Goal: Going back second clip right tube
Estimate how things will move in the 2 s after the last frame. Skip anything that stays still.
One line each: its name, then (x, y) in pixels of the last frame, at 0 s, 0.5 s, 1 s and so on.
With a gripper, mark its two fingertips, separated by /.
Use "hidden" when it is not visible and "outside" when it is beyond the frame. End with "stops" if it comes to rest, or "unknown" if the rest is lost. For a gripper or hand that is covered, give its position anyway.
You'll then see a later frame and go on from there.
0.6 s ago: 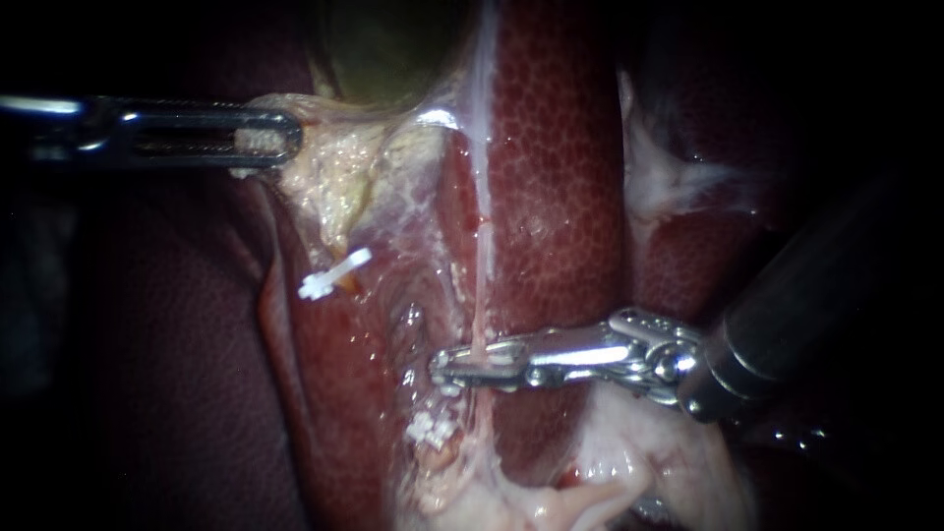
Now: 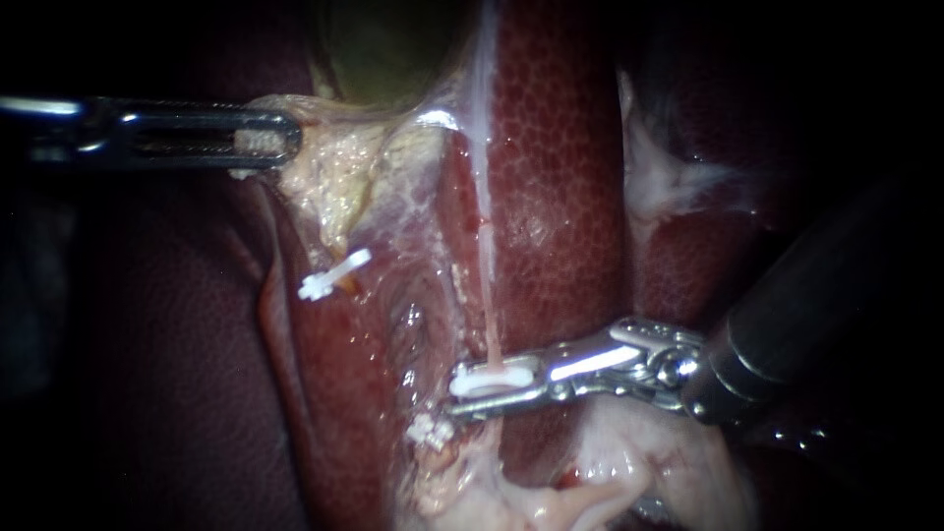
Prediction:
white surgical clip: (333, 274) (333, 274) (334, 276) (356, 284) (410, 299)
green gallbladder with fatty neck: (373, 106) (373, 106) (374, 107) (381, 110) (398, 112)
left gripper: (301, 130)/(299, 143) (301, 132)/(299, 145) (302, 133)/(301, 147) (325, 145)/(324, 159) (379, 170)/(379, 188)
right gripper: (457, 367)/(447, 412) (499, 329)/(495, 395) (548, 285)/(547, 367) (570, 265)/(571, 357) (573, 265)/(576, 359)

